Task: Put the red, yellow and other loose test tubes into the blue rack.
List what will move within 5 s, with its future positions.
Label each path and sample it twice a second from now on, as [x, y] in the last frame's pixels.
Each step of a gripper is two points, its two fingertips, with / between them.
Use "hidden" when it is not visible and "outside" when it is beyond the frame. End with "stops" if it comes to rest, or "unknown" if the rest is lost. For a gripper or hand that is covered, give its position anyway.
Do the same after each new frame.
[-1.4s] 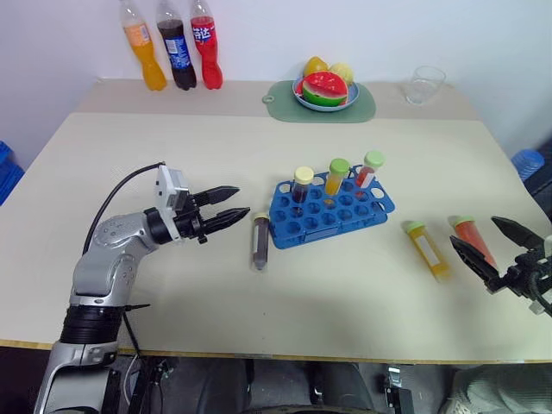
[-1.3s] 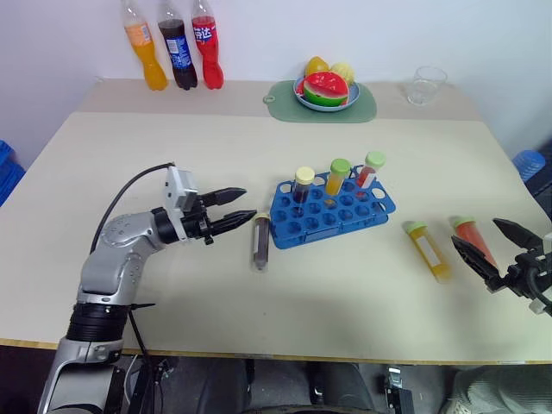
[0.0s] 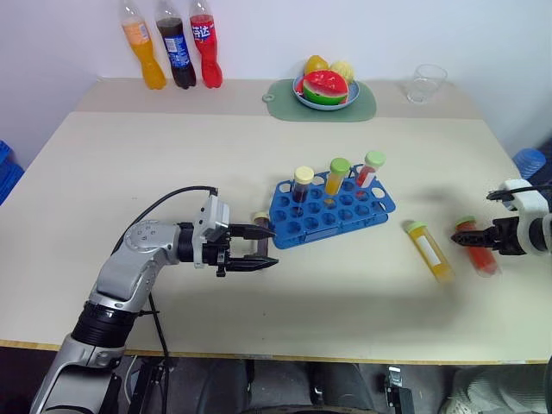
red test tube with green cap: [477, 246] [479, 236] [421, 179] [389, 181] [373, 181] [372, 198] [370, 198] [375, 198] stops
yellow test tube with green cap: [429, 251] [429, 251] [427, 249] hidden [419, 246] [421, 246] [418, 245] [422, 246] [422, 247] [411, 242] [355, 199]
dark test tube with cream cap: [260, 241] [260, 241] [259, 241] [256, 241] [253, 241] [248, 242] [248, 241] stops
left gripper: [276, 234]/[279, 260] [276, 233]/[280, 260] [275, 207]/[283, 233] [277, 204]/[284, 229] [273, 207]/[282, 231] [275, 209]/[284, 234] [287, 210]/[292, 235] [292, 215]/[297, 241] [286, 221]/[293, 246] [283, 220]/[290, 245] [275, 219]/[282, 244]
right gripper: [450, 237]/[456, 235] [461, 234]/[467, 230] [409, 172]/[432, 168] [379, 173]/[400, 171] [363, 173]/[384, 172] [348, 190]/[386, 181] [395, 226]/[427, 210] [416, 237]/[439, 229] [402, 242]/[410, 236] [395, 239]/[410, 226] [341, 194]/[361, 184]

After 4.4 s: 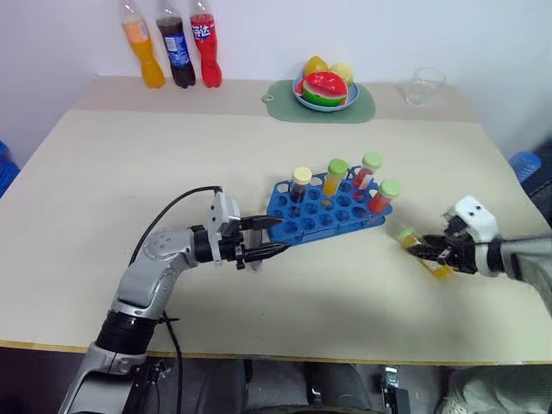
yellow test tube with green cap: [424, 253] [358, 201] [342, 192] [337, 193] [338, 205] [338, 205] [344, 205] stops
dark test tube with cream cap: [255, 241] [253, 241] [253, 241] [249, 241] [248, 241] [248, 241] [251, 240] [247, 239] [244, 238] [240, 240] [249, 235]
left gripper: [284, 220]/[292, 245] [278, 219]/[285, 244] [266, 216]/[273, 242] [262, 214]/[270, 239] [243, 205]/[253, 220] [230, 229]/[234, 233] [249, 226]/[254, 231] [254, 223]/[259, 231] [255, 222]/[260, 230] [251, 222]/[253, 230] [261, 214]/[263, 224]
right gripper: [407, 249]/[421, 236] [344, 197]/[364, 185] [329, 184]/[349, 177] [325, 186]/[346, 181] [326, 217]/[357, 192] [345, 256]/[367, 221] [345, 269]/[363, 231] [356, 292]/[370, 250] [358, 299]/[373, 255] [357, 296]/[373, 253] [357, 289]/[376, 248]

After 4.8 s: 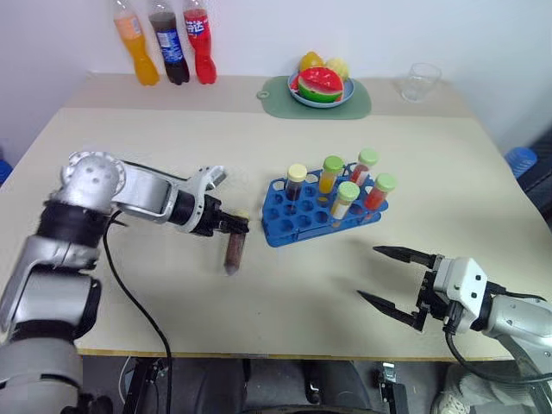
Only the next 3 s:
dark test tube with cream cap: [235, 243] [270, 222] [305, 200] [315, 205] [314, 213] stops
left gripper: [248, 222]/[249, 230] [279, 202]/[283, 213] [310, 182]/[316, 197] [319, 183]/[330, 205] [322, 178]/[332, 213] [250, 192]/[267, 219] [211, 206]/[232, 229]
right gripper: [356, 290]/[373, 248] [359, 287]/[381, 250] [362, 285]/[390, 252] [376, 290]/[408, 261] [378, 284]/[413, 255] [399, 268]/[433, 244] [417, 261]/[451, 240]

